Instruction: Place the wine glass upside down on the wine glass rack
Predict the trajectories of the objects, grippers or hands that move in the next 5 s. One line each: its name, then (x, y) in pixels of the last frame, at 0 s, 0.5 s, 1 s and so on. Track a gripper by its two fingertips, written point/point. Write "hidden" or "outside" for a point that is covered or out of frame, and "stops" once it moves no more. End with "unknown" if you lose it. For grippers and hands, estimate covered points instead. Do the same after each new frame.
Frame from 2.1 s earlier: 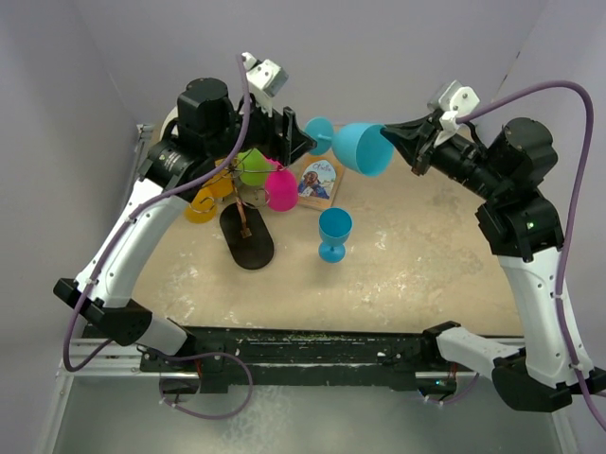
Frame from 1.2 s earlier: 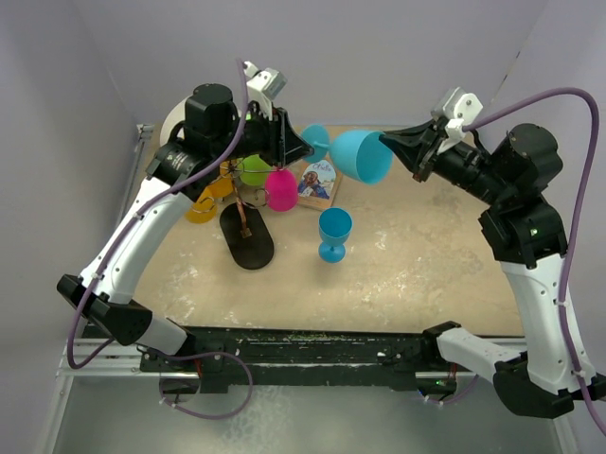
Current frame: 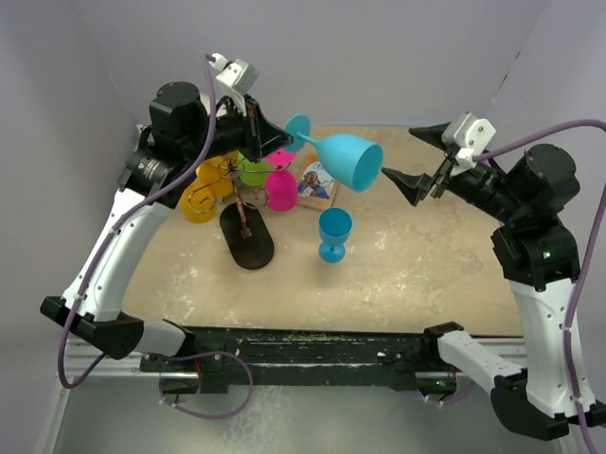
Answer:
light blue wine glass: (340, 156) (311, 178) (285, 208) (261, 233) (237, 234) (233, 224) (226, 220) (220, 221) (215, 224) (212, 229) (212, 233)
robot's left gripper: (292, 136)/(292, 136) (259, 145)/(259, 145) (253, 171)/(253, 171) (226, 190)/(226, 190) (210, 195)/(210, 195) (210, 185)/(210, 185) (203, 182)/(203, 182) (198, 183)/(198, 183) (193, 186)/(193, 186) (189, 189)/(189, 189) (190, 195)/(190, 195)
robot's right gripper: (384, 166)/(409, 129) (394, 180)/(424, 144) (388, 200)/(414, 170) (387, 211)/(413, 184) (388, 210)/(415, 184) stops

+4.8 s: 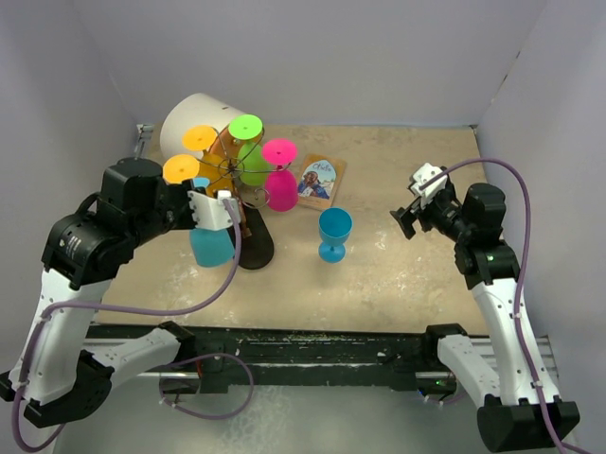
light blue wine glass: (210, 231) (213, 235) (221, 237) (224, 239) (225, 240) (225, 237) (222, 231) (220, 228) (218, 225) stops
robot's left gripper: (189, 193)/(189, 193) (192, 197)/(192, 197) (203, 197)/(203, 197) (209, 200)/(209, 200) (211, 201)/(211, 203) (213, 200)/(214, 207) (214, 199)/(216, 212) (217, 197)/(220, 220) (217, 194)/(223, 229) (205, 171)/(227, 215) (136, 131)/(184, 160)
robot's right gripper: (391, 210)/(417, 184) (392, 210)/(418, 184) (392, 210)/(419, 184) (392, 211)/(419, 185) (392, 211)/(419, 185) (392, 211)/(419, 185) (393, 211)/(419, 185) (393, 211)/(419, 185) (392, 212)/(419, 185) (390, 213)/(416, 186) (377, 213)/(395, 184)

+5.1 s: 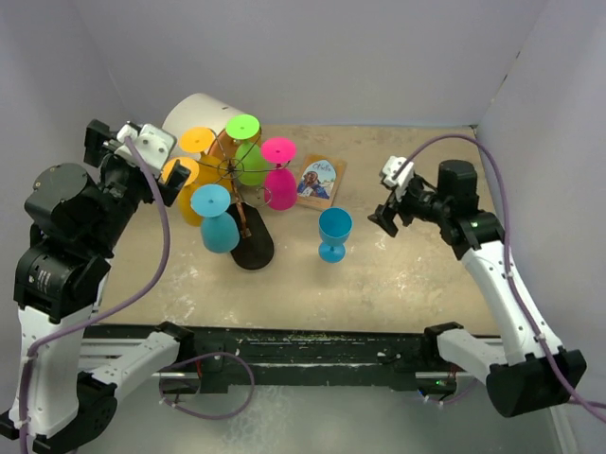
darker blue wine glass: (334, 233) (334, 233) (334, 233) (335, 233) (341, 223) (374, 202) (406, 175) (412, 146) (400, 123) (393, 117) (383, 115)
robot's left gripper: (127, 131)/(177, 158) (111, 138)/(164, 162) (115, 139)/(167, 163) (117, 139)/(168, 163) (127, 138)/(176, 164) (148, 139)/(193, 167) (174, 126)/(215, 161) (213, 119)/(245, 149) (235, 115)/(263, 143) (246, 113)/(273, 134) (280, 113)/(302, 136)
robot's right gripper: (368, 217)/(384, 188) (338, 215)/(350, 191) (337, 218)/(344, 206) (340, 215)/(343, 210) (344, 210)/(344, 210) (388, 180)/(388, 180) (426, 168)/(427, 168) (442, 131)/(442, 131) (424, 102)/(425, 102) (426, 104)/(426, 103) (414, 99)/(415, 98)

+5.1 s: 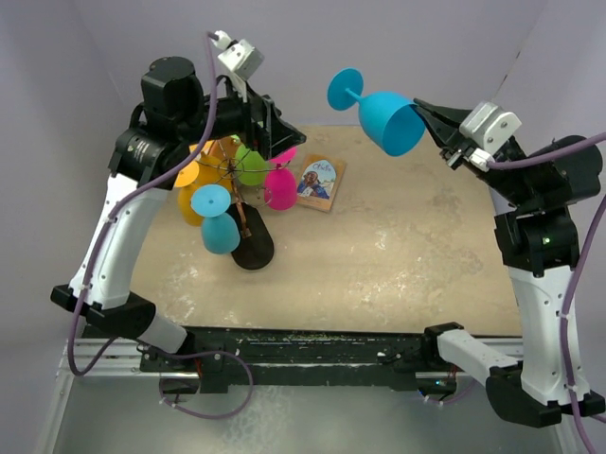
darker blue wine glass: (382, 115) (378, 131) (377, 136) (376, 139) (376, 140) (371, 139) (348, 120) (339, 157) (316, 188) (302, 208) (289, 213)
robot's left gripper: (283, 112)/(305, 135) (308, 106)/(326, 123) (325, 111)/(334, 120) (333, 117)/(335, 120) (336, 118)/(336, 118) (332, 116)/(332, 116) (301, 94)/(301, 94) (303, 122)/(303, 122) (292, 144)/(292, 144) (283, 164)/(283, 164) (273, 171)/(273, 171)
robot's right gripper: (413, 100)/(413, 99) (406, 115)/(407, 114) (403, 119)/(404, 119) (401, 122)/(401, 122) (401, 123)/(401, 123) (393, 143)/(407, 119) (390, 151)/(416, 113) (393, 156)/(425, 123) (400, 186)/(430, 156) (392, 214)/(420, 189) (399, 216)/(429, 195)

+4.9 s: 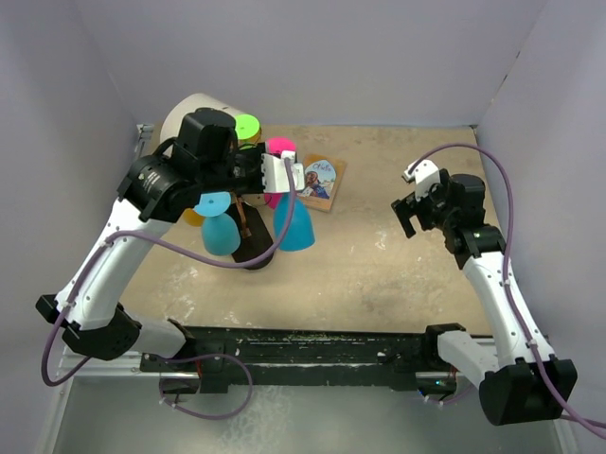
darker blue wine glass: (292, 213) (283, 215) (278, 211) (270, 210) (263, 214) (257, 218) (255, 220) (257, 225) (260, 227) (263, 228) (266, 228)
robot's left gripper: (277, 170)/(277, 170) (270, 173)/(270, 173) (266, 170)/(266, 170) (259, 170)/(259, 170) (252, 172)/(252, 172) (248, 177)/(248, 177) (245, 178)/(245, 178) (249, 183)/(249, 183) (253, 185)/(253, 185) (257, 185)/(257, 185) (260, 186)/(260, 186)

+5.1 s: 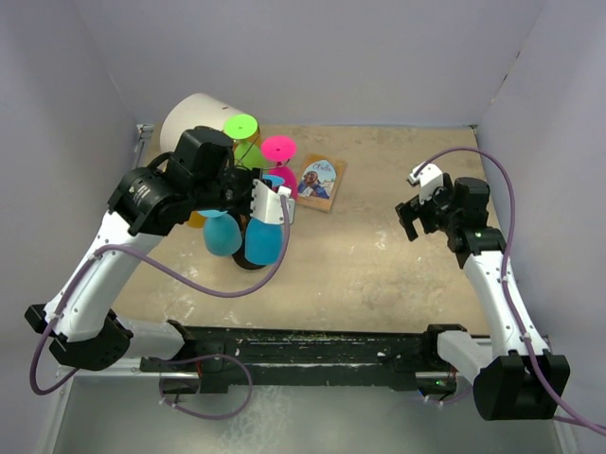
darker blue wine glass: (266, 228) (265, 227) (264, 226) (264, 226) (264, 223) (266, 219) (267, 215) stops
robot's left gripper: (261, 186)/(261, 186) (260, 184)/(260, 184) (259, 185)/(259, 185) (259, 184)/(259, 185) (257, 184)/(257, 187) (257, 183)/(256, 188) (254, 181)/(253, 189) (247, 178)/(246, 187) (241, 173)/(240, 183) (223, 133)/(228, 164) (154, 102)/(190, 136)

